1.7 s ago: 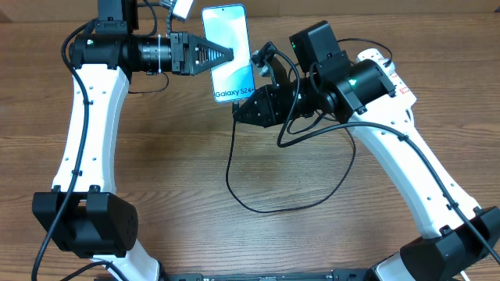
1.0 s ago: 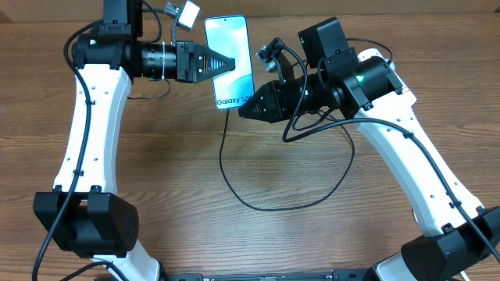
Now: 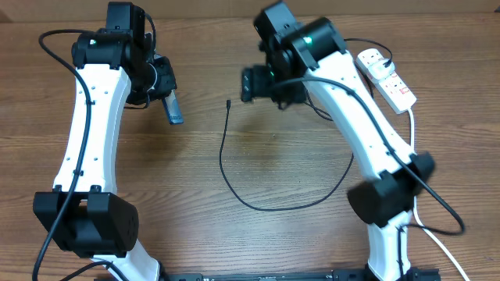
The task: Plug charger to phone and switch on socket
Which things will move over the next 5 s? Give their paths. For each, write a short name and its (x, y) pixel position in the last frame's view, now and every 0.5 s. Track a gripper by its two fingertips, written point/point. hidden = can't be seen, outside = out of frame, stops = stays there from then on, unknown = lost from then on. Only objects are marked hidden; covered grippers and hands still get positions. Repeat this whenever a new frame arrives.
blue Galaxy smartphone: (166, 89) (165, 94) (163, 99) (162, 100) (162, 100) (163, 100) (164, 99) (164, 99) (167, 93) (180, 43) (175, 27)
robot's left gripper: (167, 91)/(167, 91) (163, 100)/(163, 99) (162, 101)/(162, 101) (162, 101)/(162, 101) (162, 101)/(162, 101) (163, 101)/(163, 101) (163, 100)/(164, 100) (163, 101)/(164, 101) (169, 96)/(169, 96) (181, 42)/(181, 42) (177, 22)/(177, 22)
robot's right gripper: (245, 98)/(279, 99) (228, 98)/(249, 99) (224, 110)/(240, 110) (228, 108)/(240, 108) (237, 112)/(242, 113) (240, 118)/(246, 118) (249, 108)/(256, 109) (248, 108)/(251, 108) (245, 112)/(245, 112) (245, 94)/(245, 94) (234, 152)/(234, 152)

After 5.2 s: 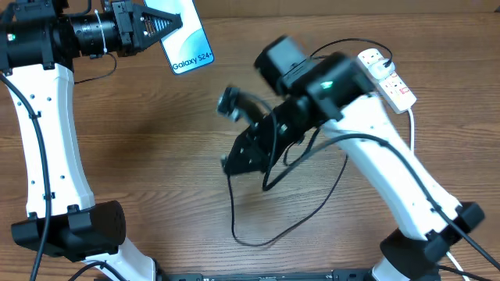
blue Galaxy smartphone: (178, 27) (179, 36) (184, 47) (200, 59) (204, 65) (204, 67) (160, 72) (154, 74) (148, 77) (143, 79) (143, 80)
black charger cable: (311, 138) (309, 136) (307, 132) (306, 131) (305, 129) (305, 129) (303, 129) (307, 134) (311, 139) (314, 143) (314, 144)
robot's left gripper: (178, 22)/(178, 22) (179, 34)/(179, 34) (186, 49)/(186, 49) (207, 61)/(207, 61) (208, 66)/(208, 66) (207, 67)/(207, 67) (158, 75)/(158, 75) (144, 79)/(144, 79) stops
robot's right gripper: (229, 172)/(229, 172) (219, 183)/(219, 183) (227, 143)/(227, 143) (225, 145)/(225, 145) (221, 139)/(221, 139) (222, 133)/(222, 133) (224, 135)/(224, 135) (230, 162)/(230, 162) (247, 174)/(267, 171) (229, 176)/(258, 173) (237, 192)/(264, 193)

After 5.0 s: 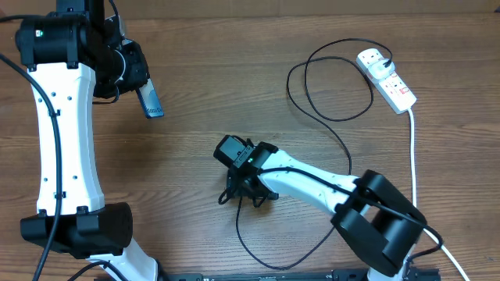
black charger cable: (314, 144) (316, 144) (327, 138) (329, 137) (329, 137) (333, 137) (348, 130) stops
robot's right gripper: (237, 192)/(264, 193) (254, 190)/(270, 191) (303, 168)/(319, 172) (284, 173)/(308, 174) (268, 209)/(297, 204) (285, 220)/(313, 217) (323, 202)/(351, 206) (327, 159)/(358, 170) (343, 120)/(364, 132) (340, 132)/(356, 140) (327, 133)/(336, 136)

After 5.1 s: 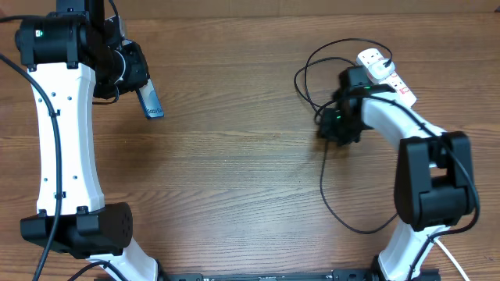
blue Galaxy smartphone: (143, 80) (143, 80) (143, 80) (143, 80) (143, 79) (145, 79) (169, 63) (182, 44) (191, 44) (199, 45) (203, 47)
black charger cable: (350, 127) (344, 130) (344, 130) (344, 130) (344, 130) (343, 130) (334, 131) (318, 132) (312, 130) (308, 128) (308, 126)
robot's left gripper: (143, 82)/(144, 82) (143, 82)/(144, 82) (143, 82)/(144, 82) (143, 82)/(144, 82) (143, 82)/(144, 82) (143, 83)/(144, 83) (177, 63)/(177, 63) (188, 42)/(188, 42) (189, 37)/(189, 37) (206, 44)/(206, 44) (206, 46)/(206, 46)
robot's right gripper: (316, 136)/(325, 138) (275, 163)/(282, 161) (282, 155)/(294, 153) (277, 166)/(288, 161) (277, 162)/(286, 159) (277, 162)/(277, 162) (253, 160)/(253, 160) (236, 148)/(236, 148) (222, 131)/(222, 131) (219, 131)/(219, 131) (225, 123)/(225, 123)

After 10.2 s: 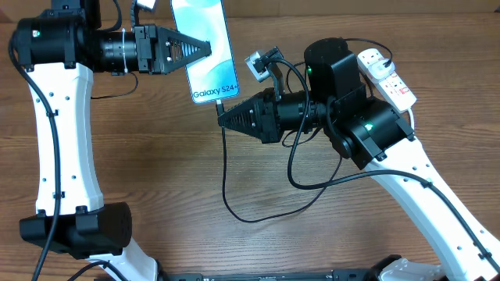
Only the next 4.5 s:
blue Galaxy smartphone: (204, 48) (204, 48) (205, 49) (206, 51) (207, 52) (211, 55) (208, 60) (216, 76) (248, 97) (255, 104)
black charger cable: (308, 126) (308, 126) (308, 126) (308, 126) (308, 126) (308, 126) (307, 127) (305, 130) (306, 134) (308, 136)
robot's left gripper: (208, 48)/(208, 48) (208, 47)/(208, 47) (208, 47)/(208, 47) (208, 50)/(208, 50) (211, 54)/(211, 54) (213, 58)/(213, 58) (209, 59)/(209, 59) (219, 83)/(219, 83) (255, 100)/(255, 100) (254, 110)/(254, 110)
robot's right gripper: (222, 121)/(222, 121) (222, 121)/(222, 121) (221, 120)/(221, 120) (221, 121)/(221, 121) (221, 122)/(221, 122) (227, 115)/(229, 112) (230, 116)/(247, 108) (257, 121)/(294, 118) (281, 114)/(322, 118) (282, 117)/(322, 122)

